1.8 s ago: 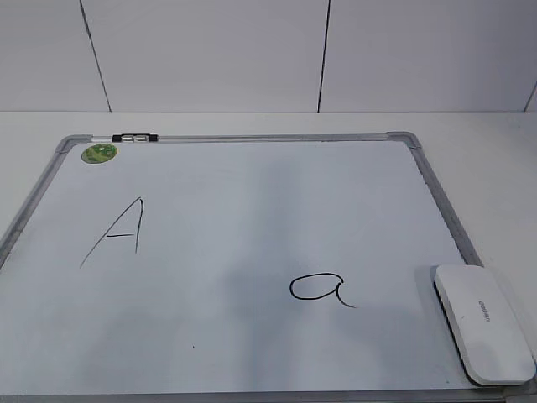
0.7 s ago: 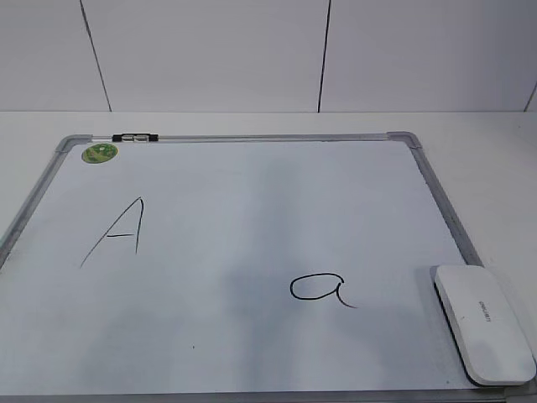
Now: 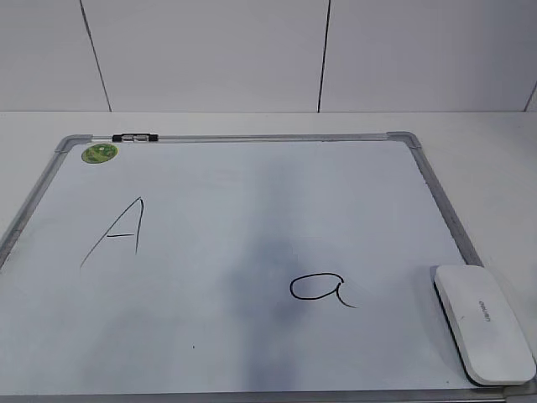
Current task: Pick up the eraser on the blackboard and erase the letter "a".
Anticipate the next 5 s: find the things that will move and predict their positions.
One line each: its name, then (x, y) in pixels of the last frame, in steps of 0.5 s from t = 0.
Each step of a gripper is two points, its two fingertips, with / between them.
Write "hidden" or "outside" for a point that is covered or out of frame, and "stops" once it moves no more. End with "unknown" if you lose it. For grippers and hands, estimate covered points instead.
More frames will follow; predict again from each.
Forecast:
right gripper: outside outside outside (515, 309)/(535, 309) (495, 317)/(535, 316) (472, 322)/(534, 321) (460, 322)/(531, 321) (454, 327)/(527, 326) (450, 328)/(523, 326) stops

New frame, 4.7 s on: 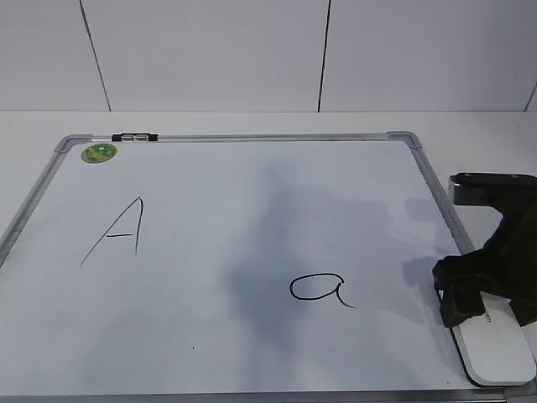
white board eraser: (483, 324) (483, 324) (483, 324) (483, 324) (485, 323) (496, 312) (518, 293) (531, 278) stops
right gripper: (448, 325)/(522, 323) (449, 329)/(523, 326) (448, 328)/(522, 324) (449, 326)/(520, 322) (450, 324)/(522, 320) (460, 312)/(532, 309) (486, 295)/(535, 291) (503, 281)/(535, 278) stops

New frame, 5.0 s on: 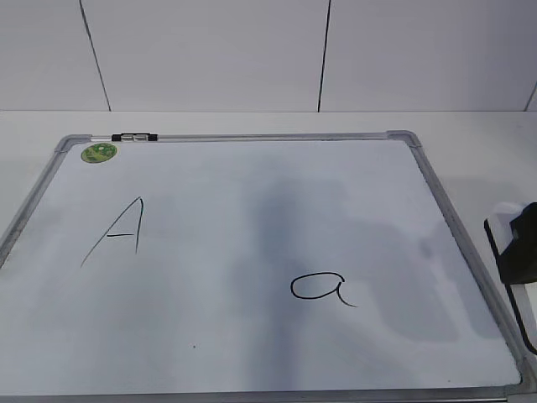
white board eraser: (532, 278) (532, 276) (530, 273) (530, 272) (530, 272) (523, 273) (497, 278) (427, 277) (384, 284) (327, 307) (313, 305)
right gripper: (504, 281)/(535, 278) (505, 280)/(535, 277) (503, 276)/(535, 273) (503, 275)/(535, 272) (503, 275)/(535, 272) (495, 277)/(535, 272) (466, 282)/(534, 271) (397, 280)/(462, 260) (354, 288)/(410, 261) (299, 318)/(351, 280) (284, 316)/(335, 277)

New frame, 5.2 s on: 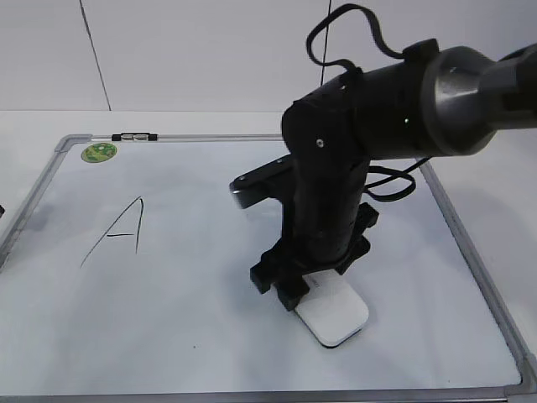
white board eraser: (319, 300) (378, 268) (421, 235) (459, 213) (466, 204) (454, 215) (442, 222) (436, 223) stops
right gripper: (289, 308)/(341, 272) (349, 273)/(401, 247) (390, 237)/(451, 216) (428, 211)/(492, 200) (435, 201)/(499, 195) (424, 213)/(486, 207) (413, 219)/(472, 213) (408, 216)/(465, 212) (409, 210)/(463, 207) (424, 168)/(481, 164) (464, 136)/(521, 131)

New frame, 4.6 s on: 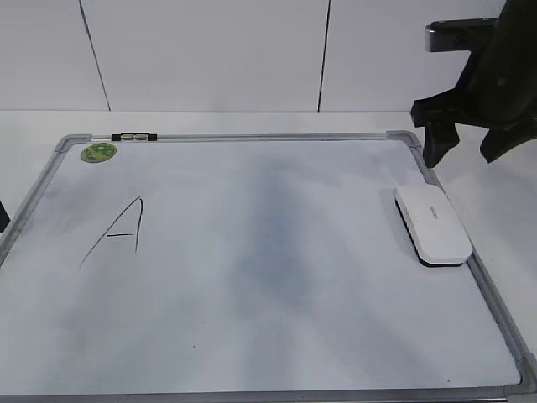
right gripper: (430, 166)/(487, 160) (477, 124)/(534, 119) outside outside outside outside outside outside outside outside outside

